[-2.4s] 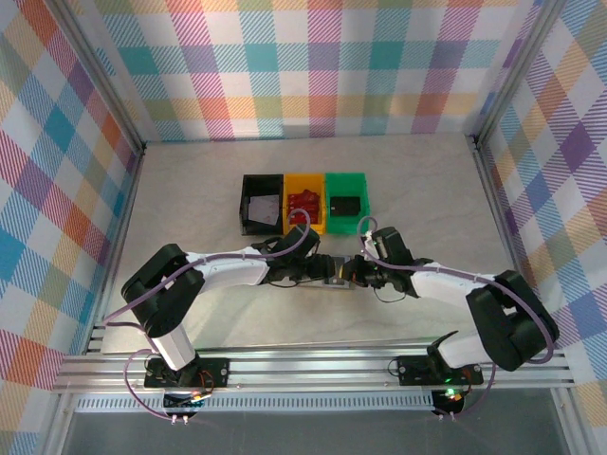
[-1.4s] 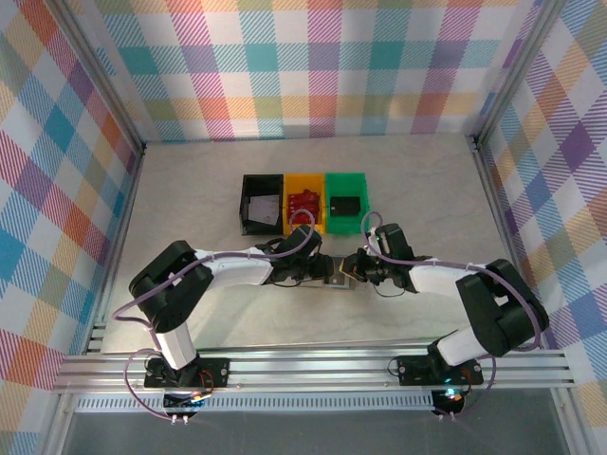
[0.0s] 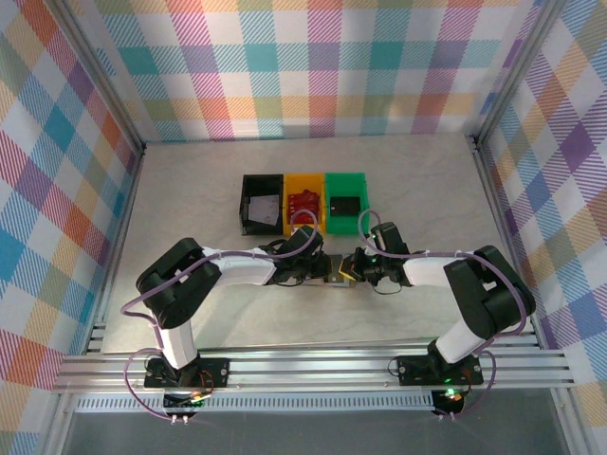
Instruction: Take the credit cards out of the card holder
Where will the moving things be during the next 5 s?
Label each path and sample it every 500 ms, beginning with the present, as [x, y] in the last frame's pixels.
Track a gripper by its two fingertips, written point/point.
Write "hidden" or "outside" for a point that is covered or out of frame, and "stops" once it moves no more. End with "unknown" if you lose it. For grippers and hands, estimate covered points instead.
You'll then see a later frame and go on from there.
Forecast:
black credit card: [336, 269] [336, 269] [336, 269] [333, 268] [330, 267] [327, 266] [324, 264] stops
robot's left gripper: [325, 267]/[331, 266] [324, 266]/[332, 266] [325, 266]/[331, 266] [329, 265]/[329, 265] [327, 263]/[327, 263] [321, 263]/[321, 263] [317, 262]/[317, 262] [309, 263]/[310, 263] [309, 255]/[310, 255] stops
robot's right gripper: [343, 268]/[343, 268] [343, 268]/[343, 268] [343, 268]/[343, 268] [344, 268]/[344, 268] [346, 268]/[346, 268] [346, 268]/[346, 268] [345, 269]/[345, 269] [337, 259]/[346, 265] [331, 259]/[340, 263] [325, 262]/[332, 264] [325, 262]/[330, 263]

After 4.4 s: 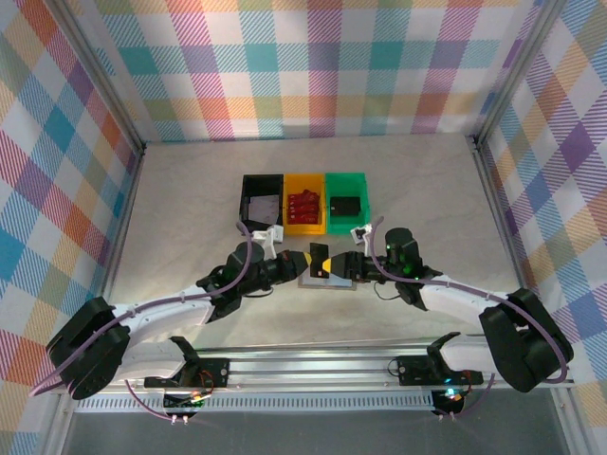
black credit card: [320, 261] [322, 263] [323, 264] [333, 254] [342, 245] [349, 239] [353, 238] [357, 237] stops
robot's left gripper: [310, 255]/[310, 255] [312, 257]/[312, 257] [314, 259]/[314, 259] [315, 261]/[316, 261] [307, 258]/[317, 254] [326, 261]/[335, 257] [344, 249]/[349, 245] [348, 241]/[351, 238] [352, 240]/[354, 237] stops
robot's right gripper: [325, 261]/[333, 264] [325, 262]/[331, 263] [327, 260]/[330, 261] [329, 261]/[329, 261] [341, 248]/[341, 248] [360, 234]/[360, 234] [362, 233]/[362, 233] stops

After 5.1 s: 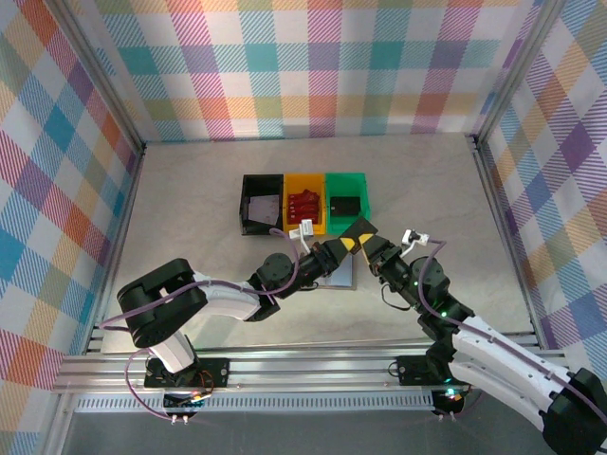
black credit card: [358, 235] [350, 234] [338, 225] [337, 215] [342, 207] [347, 200] [347, 200] [346, 202] [345, 204] [343, 206] [340, 210]
robot's left gripper: [354, 241]/[354, 241] [344, 236]/[344, 236] [336, 230]/[337, 230] [331, 207]/[332, 207] [340, 194]/[341, 194] [346, 194]/[346, 194] [345, 201]/[346, 200] [349, 208]/[350, 208] [349, 209]/[353, 208] [345, 210]/[355, 209] [340, 202]/[356, 201]
robot's right gripper: [367, 234]/[367, 238] [377, 237]/[386, 256] [377, 240]/[398, 256] [375, 247]/[399, 259] [375, 259]/[399, 271] stops

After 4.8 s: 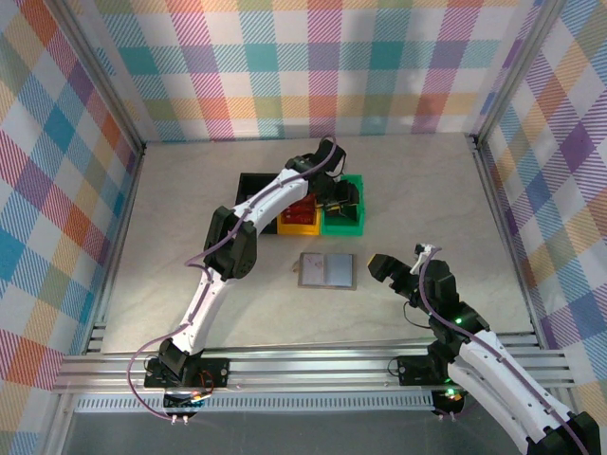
robot's left gripper: [343, 205]/[357, 203] [337, 201]/[354, 200] [320, 196]/[339, 195] [288, 249]/[308, 247] [290, 274]/[310, 271] [292, 278]/[311, 275] [290, 283]/[309, 280] [289, 283]/[308, 280] stops
robot's right gripper: [376, 257]/[398, 269] [376, 257]/[398, 269] [371, 260]/[394, 272] [351, 259]/[368, 266] [335, 258]/[342, 261] [324, 263]/[330, 266] [324, 267]/[330, 270] [324, 270]/[329, 272] [324, 269]/[329, 270] [322, 268]/[327, 269] [319, 267]/[323, 268]

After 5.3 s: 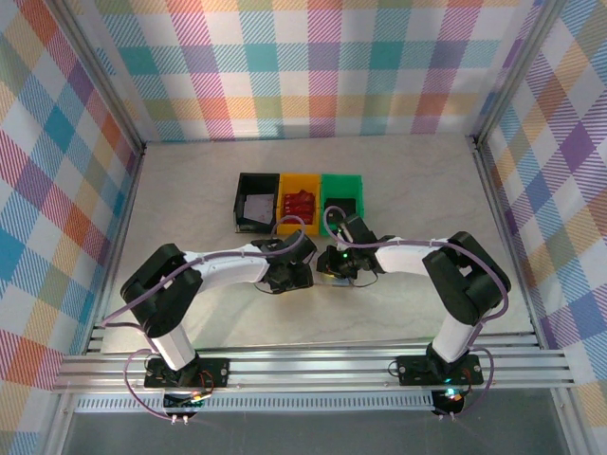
robot's left gripper: [287, 283]/[305, 280] [261, 279]/[281, 278] [276, 271]/[296, 269] [281, 278]/[301, 277] [281, 279]/[301, 279] stops

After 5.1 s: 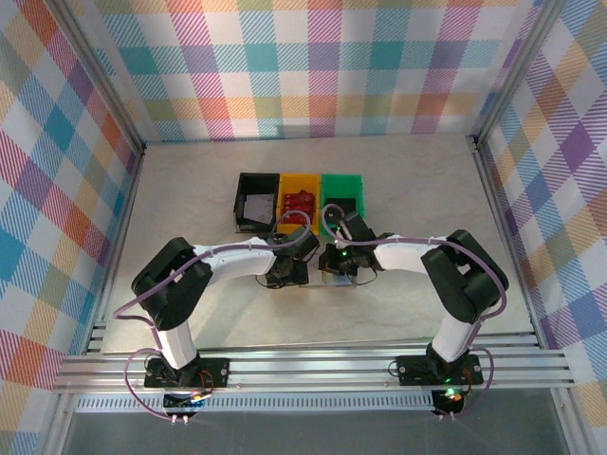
pale pink credit card: [311, 268] [311, 268] [315, 269] [318, 270] [320, 270] [321, 270] [325, 270] [329, 271] [334, 271] [340, 266] [342, 255]
robot's left gripper: [281, 283]/[300, 283] [281, 283]/[300, 283] [281, 283]/[300, 283] [281, 283]/[300, 283] [281, 283]/[300, 283] [281, 283]/[300, 283] [281, 283]/[301, 283] [281, 283]/[301, 283] [281, 283]/[300, 282] [283, 280]/[303, 279] [291, 262]/[312, 259]
robot's right gripper: [322, 266]/[322, 266] [322, 264]/[322, 264] [324, 264]/[324, 264] [330, 266]/[330, 266] [334, 265]/[334, 265] [335, 266]/[335, 266] [332, 265]/[334, 266] [337, 267]/[337, 267] [344, 267]/[344, 267] [350, 263]/[350, 263] [356, 253]/[356, 253]

